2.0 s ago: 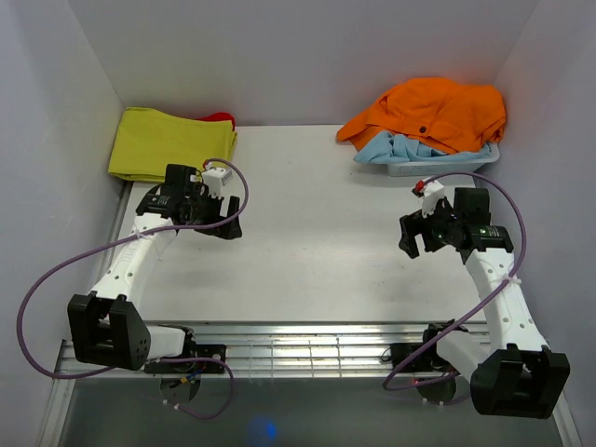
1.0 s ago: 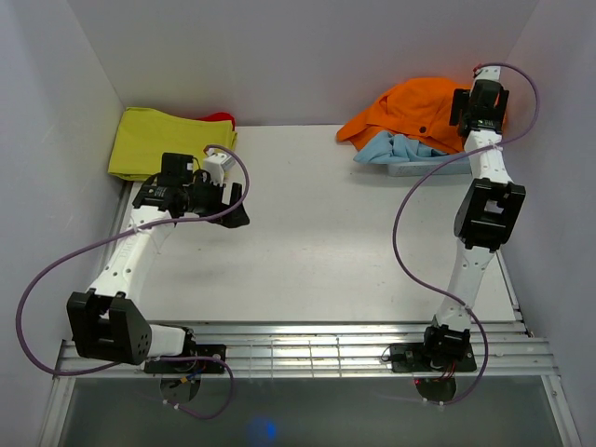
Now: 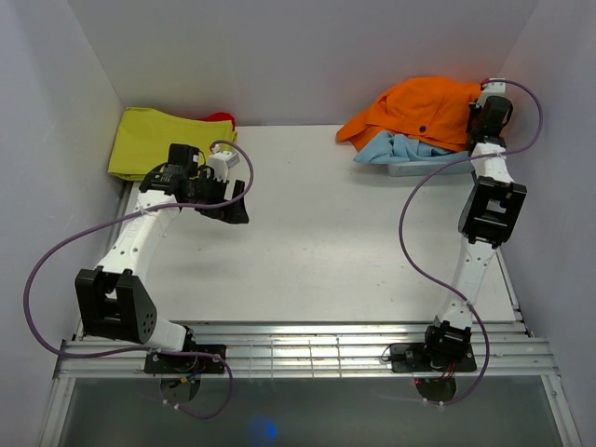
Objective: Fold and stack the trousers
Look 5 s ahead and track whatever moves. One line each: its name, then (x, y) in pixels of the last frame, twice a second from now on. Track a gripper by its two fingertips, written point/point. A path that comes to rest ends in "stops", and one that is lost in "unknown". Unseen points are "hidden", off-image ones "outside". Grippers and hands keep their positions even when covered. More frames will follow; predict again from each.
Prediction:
orange trousers: (432, 115) (413, 100) (393, 86) (395, 106) (406, 121) (392, 129) (378, 203) (367, 244) (354, 255) (344, 262) (332, 255)
robot's left gripper: (225, 212)/(248, 220) (223, 201)/(246, 206) (220, 188)/(243, 192) (216, 188)/(240, 191) (216, 189)/(240, 193) (217, 193)/(241, 196) (218, 195)/(241, 199) (216, 194)/(239, 209) (196, 201)/(217, 209) (221, 233)/(238, 245) (224, 241)/(240, 248)
robot's right gripper: (476, 120)/(478, 120) (457, 70)/(458, 70) (423, 8)/(425, 7) outside outside outside (398, 22)/(400, 21) (352, 153)/(354, 152) (256, 222)/(270, 208) (395, 227)/(416, 206) (413, 278)/(431, 266)

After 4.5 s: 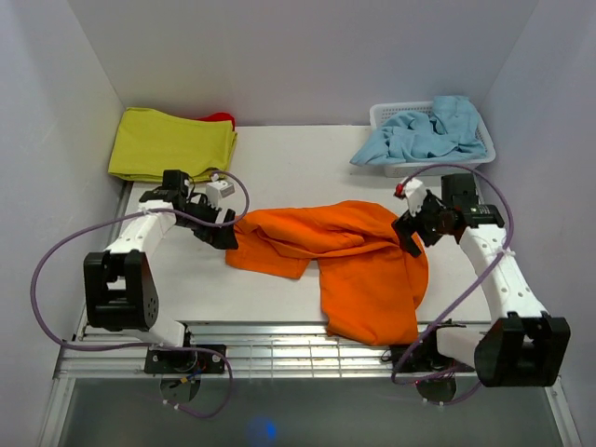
orange trousers: (345, 263) (333, 255) (321, 247) (311, 246) (309, 246) (310, 240) (312, 212) (299, 229) (304, 231) stops
robot's left gripper: (221, 235)/(238, 246) (226, 242)/(241, 248) (209, 229)/(209, 229) (162, 213)/(162, 213) (158, 227)/(158, 227) (161, 226)/(161, 226) (160, 223)/(160, 223) (153, 212)/(153, 212) (162, 256)/(162, 256) (161, 264)/(170, 281) (150, 217)/(170, 233)
robot's right gripper: (401, 246)/(420, 226) (415, 278)/(430, 269) (445, 244)/(445, 244) (412, 195)/(412, 195) (413, 214)/(423, 195) (410, 313)/(413, 299) (420, 274)/(420, 274) (463, 203)/(463, 203) (458, 286)/(458, 286) (456, 263)/(456, 232) (424, 202)/(439, 189)

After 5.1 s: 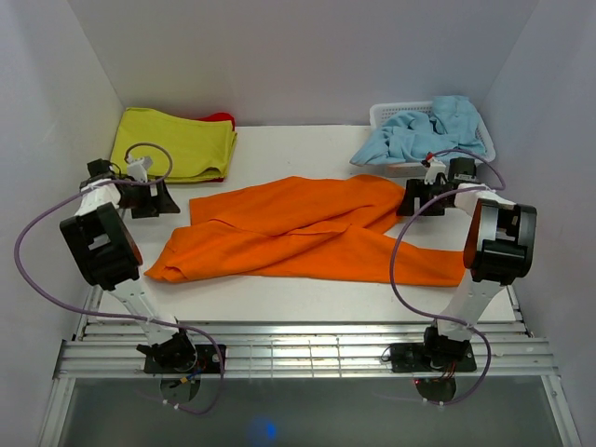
orange trousers: (304, 233) (303, 234) (303, 234) (302, 234) (284, 240) (270, 241) (270, 242) stops
robot's left gripper: (160, 213)/(180, 210) (190, 207)/(204, 202) (179, 209)/(179, 209) (163, 191)/(163, 191) (137, 203)/(137, 203) (126, 211)/(126, 211) (129, 213)/(129, 213) (136, 211)/(136, 211) stops
robot's right gripper: (398, 213)/(417, 213) (390, 210)/(398, 210) (415, 197)/(415, 197) (438, 176)/(438, 176) (386, 197)/(393, 184) (433, 187)/(446, 184) (398, 215)/(413, 220) (427, 192)/(427, 192) (362, 237)/(363, 235) (399, 228)/(419, 214) (430, 249)/(445, 254)

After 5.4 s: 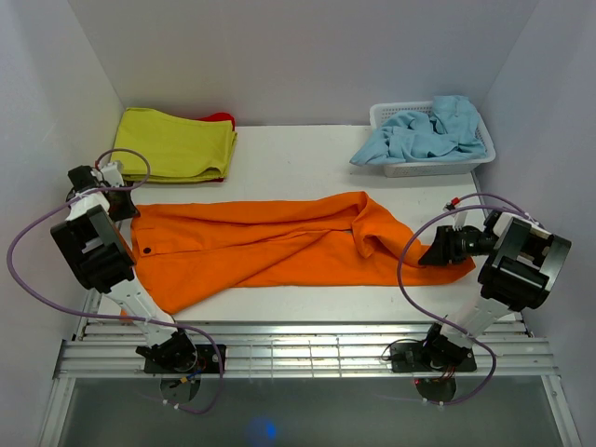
orange trousers: (270, 247) (273, 247) (286, 245) (283, 227) (281, 228) (281, 228) (281, 228) (281, 228) (282, 225) (284, 214) (284, 217)
robot's left gripper: (139, 214)/(139, 214) (139, 214)/(139, 214) (138, 208)/(138, 208) (131, 181)/(132, 180) (113, 190)/(133, 187) (119, 254)/(140, 252) (113, 293)/(135, 289) (105, 291)/(126, 285) (119, 280)/(119, 280) (99, 242)/(99, 242) (104, 272)/(104, 272)
robot's right gripper: (419, 262)/(428, 260) (440, 251)/(440, 251) (476, 201)/(476, 201) (461, 172)/(468, 167) (469, 190)/(491, 178) (442, 262)/(459, 261) (436, 280)/(446, 279) (445, 271)/(445, 271) (451, 263)/(451, 263) (473, 217)/(473, 217) (478, 287)/(478, 287)

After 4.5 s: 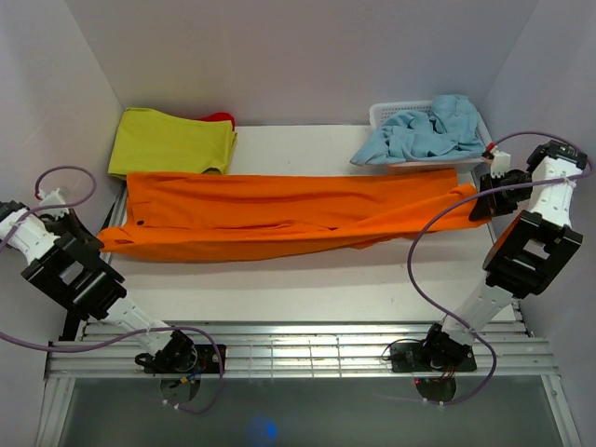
orange trousers: (284, 213) (284, 217) (283, 220) (284, 226) (284, 231) (284, 230) (283, 226) (288, 232) (290, 253) (291, 259) (291, 259)
robot's left gripper: (100, 245)/(100, 245) (104, 266)/(104, 266) (110, 263)/(110, 263) (107, 263)/(107, 263) (107, 270)/(107, 270) (107, 270)/(107, 270) (110, 265)/(110, 265) (101, 272)/(101, 272) (85, 295)/(107, 293) (95, 242)/(120, 249) (96, 236)/(118, 236)
robot's right gripper: (472, 219)/(472, 219) (479, 274)/(479, 274) (477, 227)/(477, 227) (464, 276)/(485, 266) (482, 278)/(502, 277) (460, 288)/(474, 292) (497, 220)/(497, 220) (495, 276)/(495, 276) (486, 307)/(507, 301) (462, 257)/(480, 253) (462, 251)/(462, 251)

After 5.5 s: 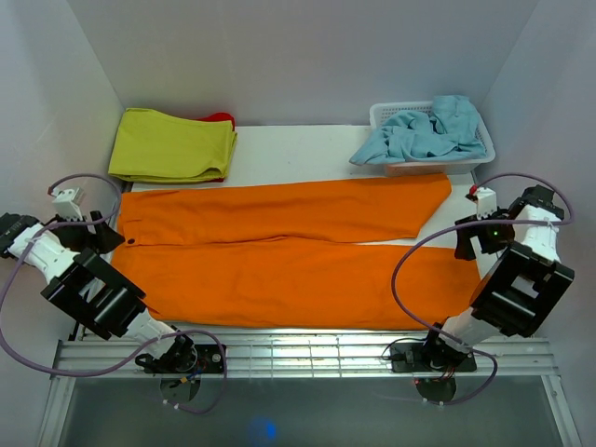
robot's right gripper: (457, 255)/(480, 246) (434, 213)/(451, 218) (432, 205)/(432, 205) (370, 201)/(388, 195) (424, 205)/(442, 213) (420, 192)/(420, 192) (348, 219)/(363, 210) (354, 185)/(368, 176) (351, 202)/(361, 187) (355, 205)/(356, 201) (397, 181)/(397, 181)

